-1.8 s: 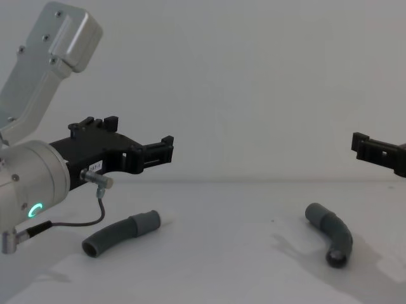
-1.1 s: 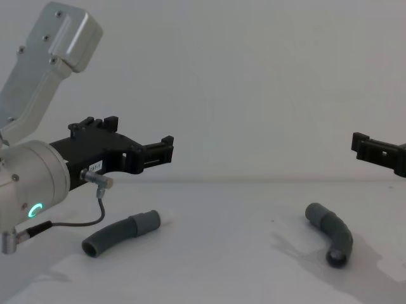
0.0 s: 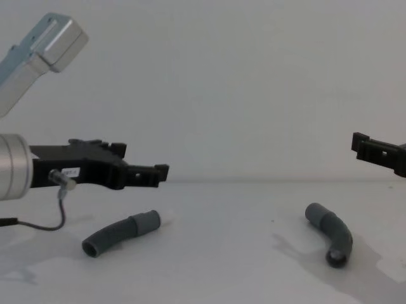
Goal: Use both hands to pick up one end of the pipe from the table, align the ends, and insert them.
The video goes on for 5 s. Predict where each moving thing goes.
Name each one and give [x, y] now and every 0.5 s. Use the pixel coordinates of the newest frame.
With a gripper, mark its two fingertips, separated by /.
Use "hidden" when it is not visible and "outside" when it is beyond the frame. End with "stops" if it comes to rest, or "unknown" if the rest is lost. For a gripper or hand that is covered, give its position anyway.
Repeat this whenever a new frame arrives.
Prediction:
robot's left gripper: [125, 146]/[166, 168] [108, 171]/[145, 191] [104, 187]/[139, 206] [110, 191]/[144, 210] [117, 195]/[149, 216] [126, 201]/[156, 223] [132, 204]/[161, 227] [138, 209]/[167, 231] [142, 215]/[171, 235] [149, 220]/[166, 231] [152, 222]/[163, 230]

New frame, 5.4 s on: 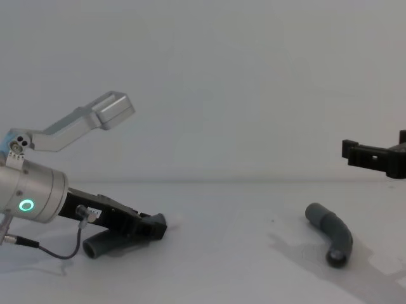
gray hose with socket end: [334, 231] [334, 231] [334, 231] [334, 231] [334, 231] [334, 231] [333, 231] [329, 231] [325, 234] [325, 235] [323, 230]
robot's right gripper: [346, 147]/[401, 135] [331, 165]/[381, 155] [329, 181]/[380, 176] [320, 203]/[370, 196] [312, 215]/[362, 209] [305, 227]/[355, 220] [301, 231]/[351, 224] [307, 232]/[340, 227] [317, 231]/[330, 229] stops

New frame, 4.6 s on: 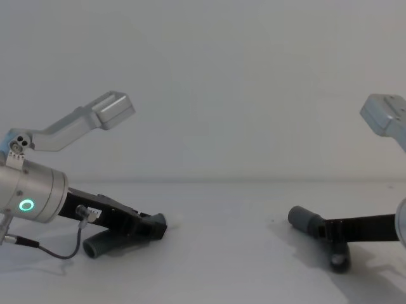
gray hose with white connector: [130, 233] [131, 232] [140, 203] [153, 196] [162, 190] [163, 195] [169, 200] [173, 202] [175, 202] stops
gray hose with socket end: [325, 235] [323, 229] [324, 182] [331, 168] [338, 161] [345, 192] [349, 227] [345, 234] [339, 235] [333, 234] [329, 231]
robot's left gripper: [152, 222]/[163, 230] [152, 222]/[164, 230] [162, 195]/[173, 203] [184, 175]/[192, 186] [193, 183]/[197, 196] [195, 189]/[198, 204] [203, 193]/[204, 209] [208, 197]/[209, 213] [210, 197]/[210, 213] stops
robot's right gripper: [317, 231]/[330, 229] [316, 226]/[329, 225] [315, 181]/[328, 178] [322, 146]/[334, 142] [327, 155]/[336, 149] [332, 188]/[337, 179] [340, 229]/[341, 216] [337, 234]/[338, 221] [329, 234]/[331, 222] [321, 233]/[323, 221] [317, 230]/[320, 219]

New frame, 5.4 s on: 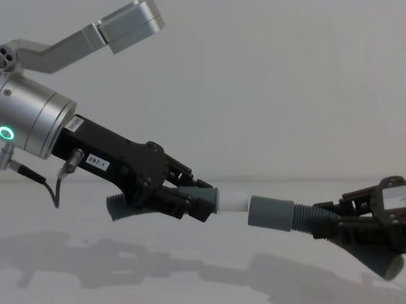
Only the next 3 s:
gray hose with socket end: [327, 228] [318, 222] [313, 217] [311, 213] [309, 208] [307, 204] [304, 202]
robot's left gripper: [212, 194]/[212, 210] [210, 193]/[210, 208] [210, 194]/[209, 209] [208, 190]/[207, 205] stops
robot's right gripper: [312, 226]/[315, 215] [303, 219]/[306, 209] [296, 215]/[300, 205] [292, 214]/[295, 204] [292, 207]/[296, 198] [290, 200]/[294, 192] [286, 198]/[290, 190]

